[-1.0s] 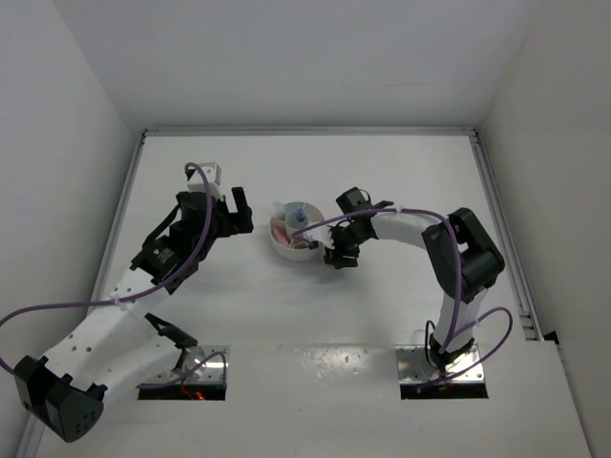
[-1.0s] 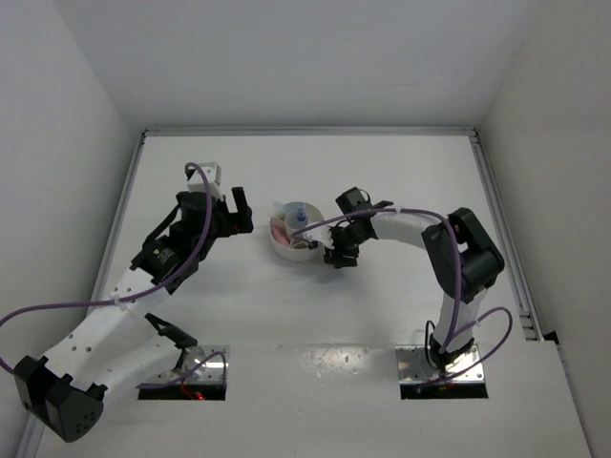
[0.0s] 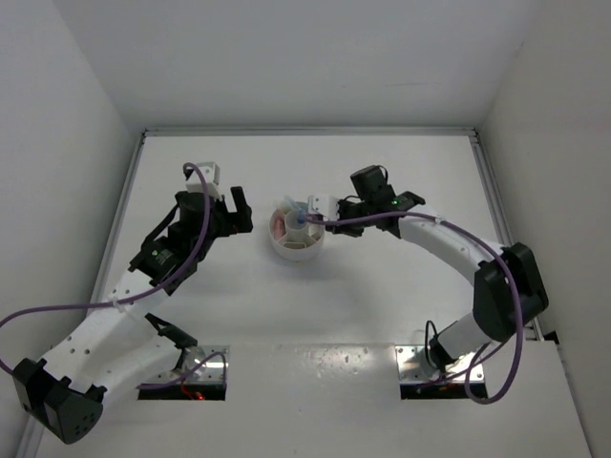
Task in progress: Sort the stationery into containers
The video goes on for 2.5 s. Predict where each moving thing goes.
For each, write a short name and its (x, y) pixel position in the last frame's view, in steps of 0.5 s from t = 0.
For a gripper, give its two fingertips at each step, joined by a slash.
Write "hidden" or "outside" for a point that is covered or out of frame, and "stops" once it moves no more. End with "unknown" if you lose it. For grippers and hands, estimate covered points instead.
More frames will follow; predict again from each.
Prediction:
small tan eraser: hidden (313, 219) (309, 223) (309, 239) (303, 245) (301, 245)
robot's left gripper: (214, 210)/(249, 208) (214, 210)/(249, 208) (214, 210)/(249, 208) (214, 210)/(249, 208) (228, 199)/(263, 197) (218, 198)/(253, 198)
robot's right gripper: (333, 230)/(333, 224) (318, 222)/(319, 217) (312, 227)/(315, 215) (315, 214)/(323, 189) (353, 210)/(382, 186) (368, 195)/(403, 178)

